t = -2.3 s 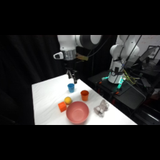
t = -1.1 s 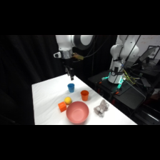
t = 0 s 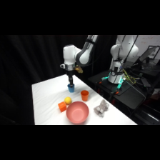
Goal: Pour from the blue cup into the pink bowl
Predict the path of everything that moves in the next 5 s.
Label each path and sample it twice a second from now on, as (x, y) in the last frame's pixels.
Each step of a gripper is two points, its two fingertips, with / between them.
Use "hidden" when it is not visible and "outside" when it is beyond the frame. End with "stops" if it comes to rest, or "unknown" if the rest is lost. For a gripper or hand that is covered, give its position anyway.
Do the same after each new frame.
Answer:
blue cup: (71, 88) (71, 88) (71, 88) (71, 88) (71, 86) (72, 83) (75, 87) (83, 98) (89, 96) (96, 90) (97, 90)
gripper: (70, 83)/(71, 87) (71, 85)/(71, 90) (71, 88)/(71, 93) (71, 91)/(71, 92) (72, 90)/(72, 90) (71, 83)/(71, 83) (76, 89)/(77, 89) (87, 99)/(87, 100) (92, 96)/(93, 96) (98, 87)/(98, 87) (99, 87)/(100, 87)

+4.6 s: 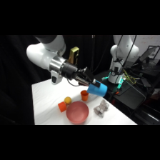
blue cup: (97, 89) (97, 90) (88, 90) (75, 87) (65, 81) (64, 80) (67, 84) (70, 87) (71, 89) stops
gripper: (99, 86)/(99, 85) (99, 88)/(99, 87) (91, 90)/(91, 90) (77, 87)/(78, 87) (66, 81)/(66, 81) (64, 81)/(64, 81) (67, 86)/(67, 86) (69, 89)/(69, 89) (71, 91)/(71, 91) (71, 91)/(71, 91) (71, 86)/(70, 92)

